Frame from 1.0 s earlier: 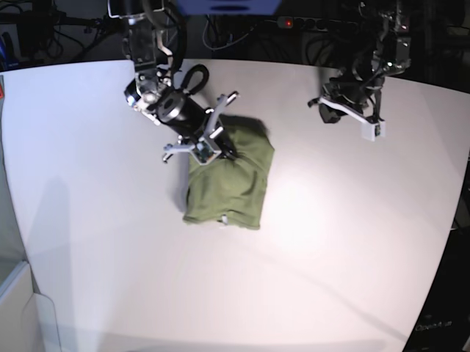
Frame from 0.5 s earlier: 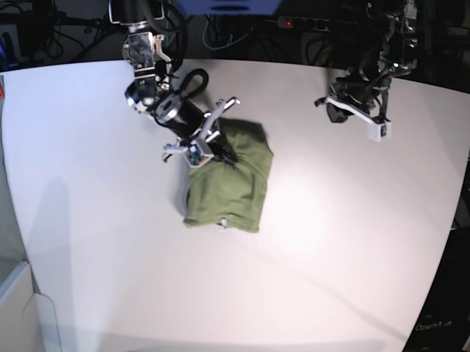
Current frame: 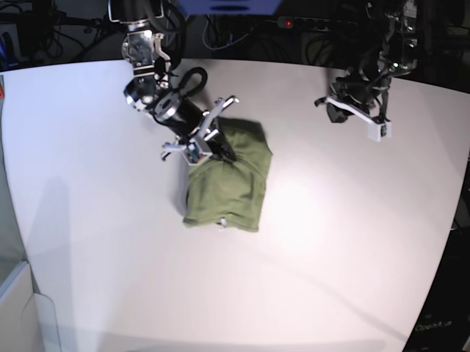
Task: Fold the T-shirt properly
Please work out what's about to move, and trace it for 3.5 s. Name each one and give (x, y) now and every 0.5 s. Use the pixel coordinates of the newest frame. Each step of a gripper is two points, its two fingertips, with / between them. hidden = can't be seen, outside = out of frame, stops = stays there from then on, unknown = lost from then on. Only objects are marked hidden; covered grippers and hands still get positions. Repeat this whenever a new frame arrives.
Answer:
green T-shirt: (228, 175) (222, 178) (216, 180) stops
robot's left gripper: (334, 121)/(333, 121) (334, 121)/(333, 121) (338, 124)/(338, 124) (349, 79)/(349, 79) (336, 27)/(336, 27) (313, 26)/(312, 26) (301, 43)/(301, 43) (295, 41)/(295, 41)
robot's right gripper: (226, 163)/(226, 164) (208, 177)/(207, 177) (159, 131)/(158, 131) (120, 58)/(120, 59) (151, 26)/(150, 26) (153, 33)/(153, 33) (139, 37)/(137, 37) (137, 33)/(135, 32)

